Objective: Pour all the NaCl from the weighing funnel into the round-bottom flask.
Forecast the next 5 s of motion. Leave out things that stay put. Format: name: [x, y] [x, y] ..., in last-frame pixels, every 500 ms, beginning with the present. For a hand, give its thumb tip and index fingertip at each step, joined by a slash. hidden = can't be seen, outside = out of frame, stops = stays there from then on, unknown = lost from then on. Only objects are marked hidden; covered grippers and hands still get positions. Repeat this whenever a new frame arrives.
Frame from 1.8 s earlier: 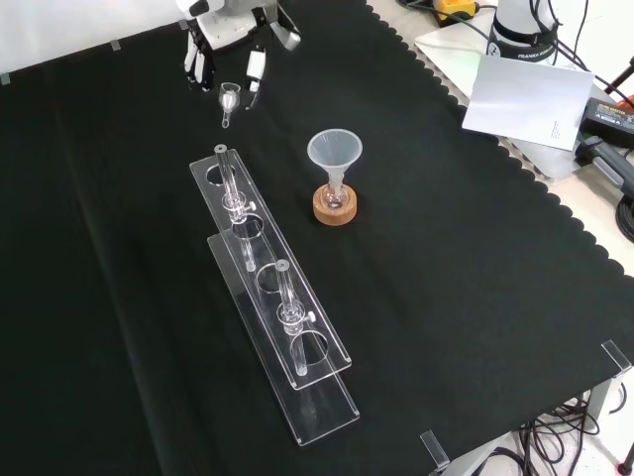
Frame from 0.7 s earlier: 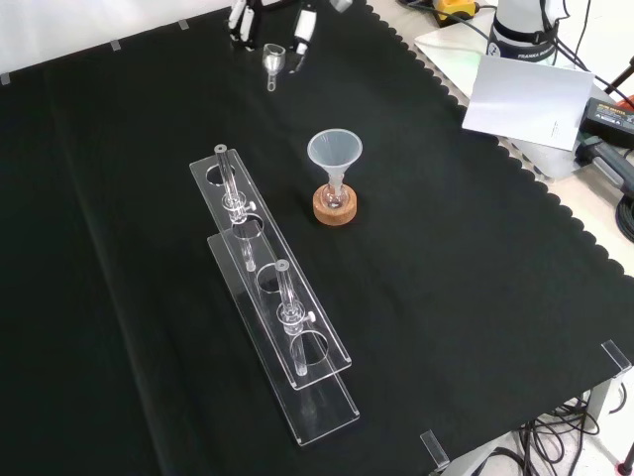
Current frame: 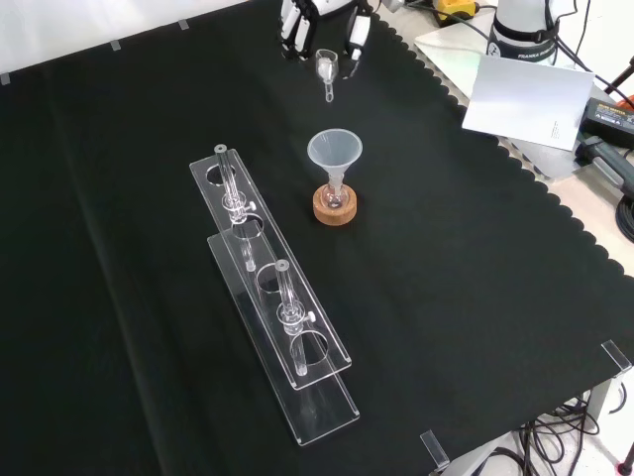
glass weighing funnel: [327, 70] [332, 80] [331, 88] [327, 93] [325, 96] stops
five-fingered robot hand: [347, 77]/[304, 59] [351, 85]/[309, 69] [350, 92]/[309, 79] [347, 95]/[305, 85] [345, 97]/[303, 89] [344, 99]/[301, 93] stops

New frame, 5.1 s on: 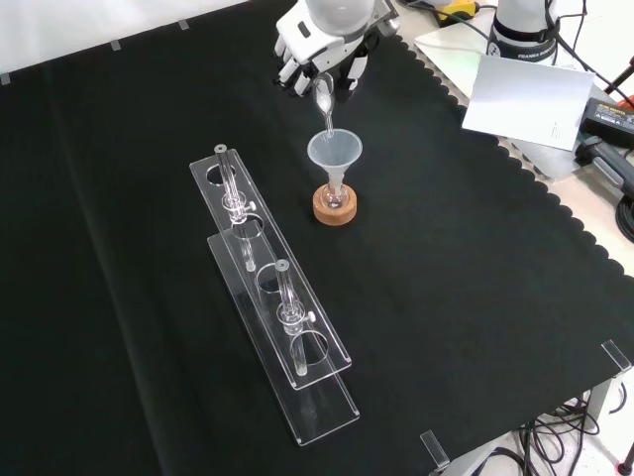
five-fingered robot hand: [343, 98]/[301, 94] [343, 99]/[301, 95] [343, 99]/[301, 96] [343, 100]/[301, 97] [339, 96]/[298, 91] [336, 91]/[295, 85] [338, 93]/[297, 88] [341, 97]/[300, 93] [344, 99]/[302, 97] [348, 100]/[307, 99] [347, 83]/[305, 81]

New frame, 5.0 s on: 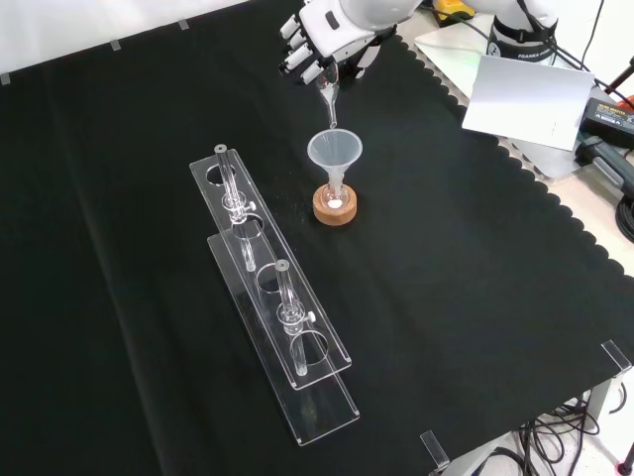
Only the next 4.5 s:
glass weighing funnel: [328, 89] [327, 96] [328, 104] [331, 107] [331, 108] [330, 107] [331, 108] [326, 101] [316, 84] [306, 71]
five-fingered robot hand: [347, 83]/[305, 81] [345, 90]/[305, 90] [345, 97]/[307, 100] [348, 99]/[309, 103] [348, 99]/[309, 105] [347, 98]/[308, 104] [348, 99]/[309, 104] [343, 94]/[304, 96] [335, 83]/[293, 77] [329, 73]/[282, 61]

